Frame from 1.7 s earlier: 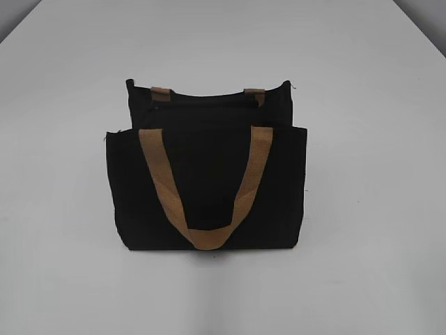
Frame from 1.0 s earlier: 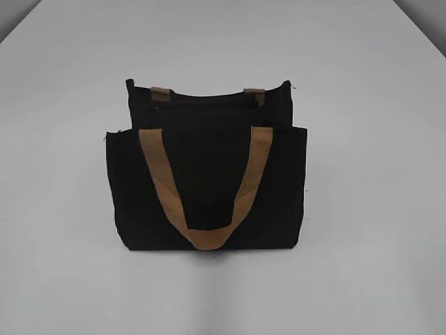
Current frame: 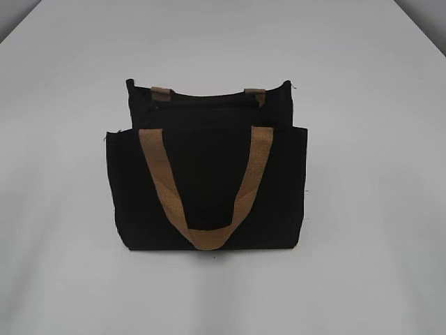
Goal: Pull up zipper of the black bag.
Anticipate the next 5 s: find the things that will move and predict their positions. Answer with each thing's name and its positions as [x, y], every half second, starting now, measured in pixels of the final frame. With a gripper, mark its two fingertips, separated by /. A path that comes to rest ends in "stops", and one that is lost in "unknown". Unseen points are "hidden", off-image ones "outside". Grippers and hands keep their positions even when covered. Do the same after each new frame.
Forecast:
black bag with brown handles: [208, 172] [208, 172] [208, 172] [208, 172] [210, 172] [213, 171] [217, 171] stops
robot's left gripper: outside [3, 129]/[34, 124] [44, 164]/[73, 165] [43, 195]/[74, 195] [85, 165]/[112, 171] [122, 176]/[145, 188] [145, 166]/[158, 173] [137, 174]/[138, 174] [101, 170]/[102, 171] [94, 149]/[95, 149] [94, 139]/[95, 139]
robot's right gripper: outside [416, 126]/outside [358, 128]/[397, 102] [357, 123]/[396, 97] [357, 123]/[396, 98] [357, 125]/[395, 99] [357, 125]/[395, 100] [292, 136]/[322, 93] [170, 94]/[187, 56] [102, 112]/[111, 82] [77, 121]/[82, 94]

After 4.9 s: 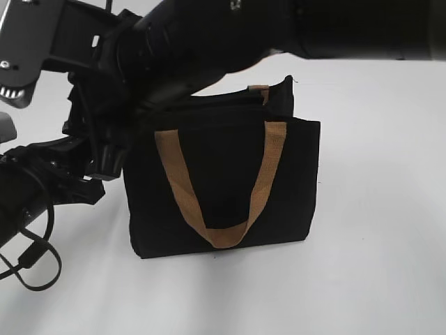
robot's left gripper: [94, 140]/[95, 140] [94, 139]/[95, 139] [94, 139]/[95, 139] [94, 140]/[95, 140] [94, 139]/[95, 139] [88, 135]/[89, 135] [76, 135]/[77, 135] [77, 136]/[78, 136] [79, 136]/[79, 136] [84, 141]/[93, 143] [62, 167]/[90, 172]
robot's right gripper: [81, 127]/[85, 100] [77, 131]/[79, 104] [76, 129]/[78, 107] [95, 115]/[95, 98] [98, 109]/[98, 109] [115, 71]/[115, 71] [146, 71]/[146, 71] [238, 74]/[238, 74] [311, 77]/[311, 77] [328, 84]/[354, 72] [400, 162]/outside

